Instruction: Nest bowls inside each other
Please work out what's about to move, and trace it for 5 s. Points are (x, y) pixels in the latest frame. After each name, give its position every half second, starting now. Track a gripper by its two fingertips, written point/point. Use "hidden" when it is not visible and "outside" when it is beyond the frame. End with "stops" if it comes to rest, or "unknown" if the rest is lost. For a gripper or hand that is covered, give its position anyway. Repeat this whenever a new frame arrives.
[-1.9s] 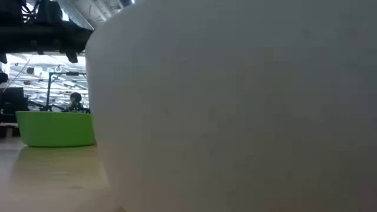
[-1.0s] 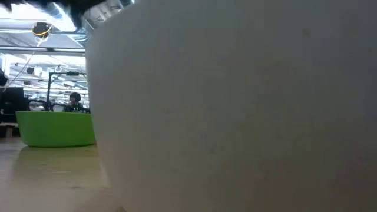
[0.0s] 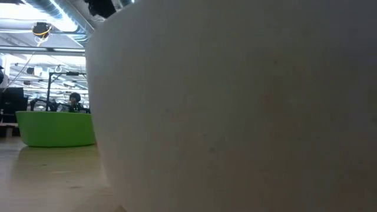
robot's left gripper: (119, 26)/(119, 23) (122, 50)/(125, 41) (125, 81)/(128, 74) (118, 103)/(122, 100) (104, 113)/(108, 110) (110, 120)/(115, 116) (104, 131)/(109, 128) (139, 97)/(139, 97) outside outside outside
robot's right gripper: outside outside outside outside outside outside outside outside outside/(230, 2) (237, 45)/(240, 49) (242, 43)/(245, 47)

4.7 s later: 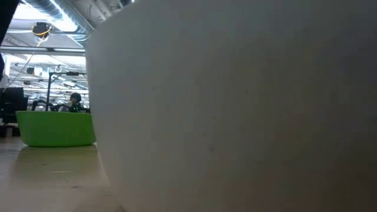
large white bowl: (242, 106) (238, 114) (235, 121) (236, 122) stops
green bowl: (59, 128) (59, 128) (59, 128) (59, 128) (59, 128) (59, 128) (59, 128) (59, 128) (59, 128) (67, 120) (113, 73)
robot's left gripper: outside outside (206, 11)/(206, 11) (190, 100)/(181, 86) (220, 57)/(214, 9) (148, 44)/(151, 30) (72, 66)/(73, 56) (56, 96)/(58, 92) (66, 106)/(69, 104) (50, 133)/(51, 133) (133, 50)/(133, 49)
robot's right gripper: (241, 44)/(244, 47) (241, 42)/(244, 46) (234, 38)/(236, 43) (233, 38)/(236, 43) (233, 36)/(236, 42) (232, 33)/(235, 40) (232, 32)/(234, 38) (231, 30)/(233, 37) stops

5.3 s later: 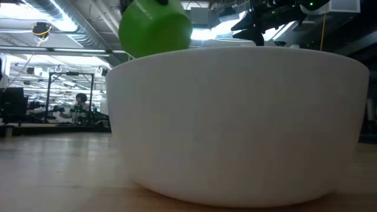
large white bowl: (237, 124) (237, 124) (237, 124) (236, 124) (234, 126) (233, 126) (219, 126) (210, 127) (202, 127) stops
green bowl: (156, 29) (209, 31) (217, 37) (225, 50) (227, 68) (227, 73) (211, 91) (201, 100) (194, 106) hidden hidden
robot's left gripper: (165, 7)/(165, 7) outside outside (229, 8)/(229, 8) (226, 47)/(226, 41) (214, 69)/(214, 50) (203, 85)/(203, 84) (202, 91)/(200, 83) (189, 98)/(189, 97) (207, 85)/(209, 80) (208, 0)/outside
robot's right gripper: (231, 27)/(232, 34) (231, 26)/(232, 33) (231, 27)/(232, 33) (231, 27)/(232, 33) (231, 26)/(232, 34) (231, 26)/(232, 33) (231, 25)/(232, 33) (230, 25)/(232, 32) (231, 25)/(232, 32) (230, 24)/(232, 32) (225, 7)/(225, 16)

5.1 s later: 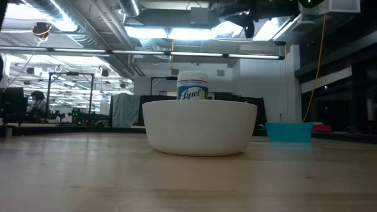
purple bowl: hidden hidden hidden hidden hidden hidden (12, 73) (136, 32) (177, 63) (189, 82) (191, 100)
robot's left gripper: outside outside (18, 62)/(13, 45) outside outside outside outside (135, 45)/(136, 45) (174, 75)/(174, 75) (182, 91)/(182, 91) (183, 104)/(183, 104)

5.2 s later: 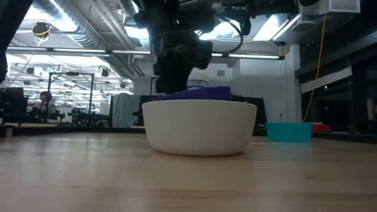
translucent teal bowl: (289, 132) (289, 132) (289, 132) (289, 132) (289, 132) (289, 132) (289, 132) (288, 132) (283, 132) (280, 132) hidden
robot's left gripper: (183, 110)/(183, 110) (185, 111)/(186, 106) (212, 51)/(217, 39) outside outside outside outside outside outside outside outside
robot's right gripper: (221, 1)/(220, 10) (221, 1)/(220, 10) outside/(220, 0) (232, 37)/(234, 45) (256, 86)/(260, 92) (265, 95)/(272, 99) (275, 104)/(283, 108) (267, 118)/(275, 122) (268, 120)/(270, 121) (258, 117)/(258, 117) (214, 58)/(214, 58)

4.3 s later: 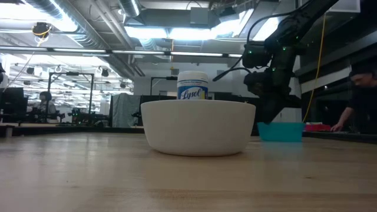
translucent teal bowl: (280, 132) hidden hidden hidden hidden hidden hidden hidden hidden (176, 47) (183, 33)
robot's left gripper: outside outside outside outside outside outside outside outside outside (177, 40)/(177, 40) (177, 19)/(177, 19)
robot's right gripper: (267, 120)/(267, 120) (232, 93)/(233, 93) outside outside outside outside outside outside outside (217, 18)/(217, 27) (229, 45)/(232, 52)

